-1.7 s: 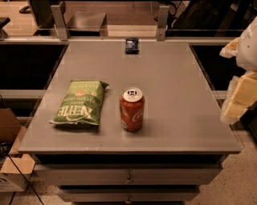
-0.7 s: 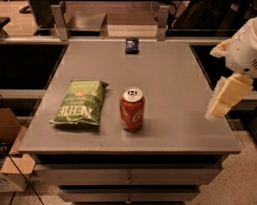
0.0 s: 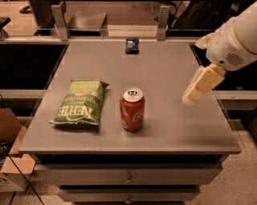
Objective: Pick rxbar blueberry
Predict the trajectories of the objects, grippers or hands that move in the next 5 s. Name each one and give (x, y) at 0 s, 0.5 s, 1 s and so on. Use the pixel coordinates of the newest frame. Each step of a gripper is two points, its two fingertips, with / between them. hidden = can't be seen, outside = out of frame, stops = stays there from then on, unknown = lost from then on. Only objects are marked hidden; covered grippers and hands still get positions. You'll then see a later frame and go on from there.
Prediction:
robot gripper: (186, 100)/(198, 44) (176, 92)/(189, 40) (166, 84)/(180, 37) (154, 75)/(171, 33) (142, 65)/(164, 29) (131, 56)/(157, 27) (123, 52)/(150, 31) (115, 50)/(142, 34) (111, 49)/(138, 36) (111, 50)/(137, 37) (113, 50)/(137, 39)

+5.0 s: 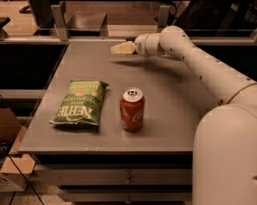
dark blue snack bar: (132, 46) (132, 46) (127, 47) (126, 46) (124, 49) (122, 51) stops
robot gripper: (113, 50)/(137, 39) (114, 51)/(136, 40) (119, 50)/(132, 43) (122, 49)/(129, 45) (125, 47)/(128, 44) (129, 41)/(130, 39) (129, 34)/(130, 32) (126, 32)/(129, 29) (120, 35)/(126, 30) (116, 42)/(127, 34) (112, 50)/(128, 39)

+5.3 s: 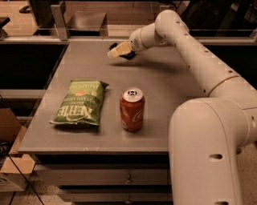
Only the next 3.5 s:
dark blue snack bar: (122, 51) (122, 51) (122, 51) (122, 51) (119, 52) (117, 44) (116, 31) (116, 22)
robot gripper: (110, 55)/(128, 42) (111, 58)/(128, 46) (112, 59)/(126, 47) (114, 57)/(124, 49) (116, 55)/(120, 50) (115, 47)/(119, 42) (115, 35)/(119, 30) (114, 26)/(118, 21)

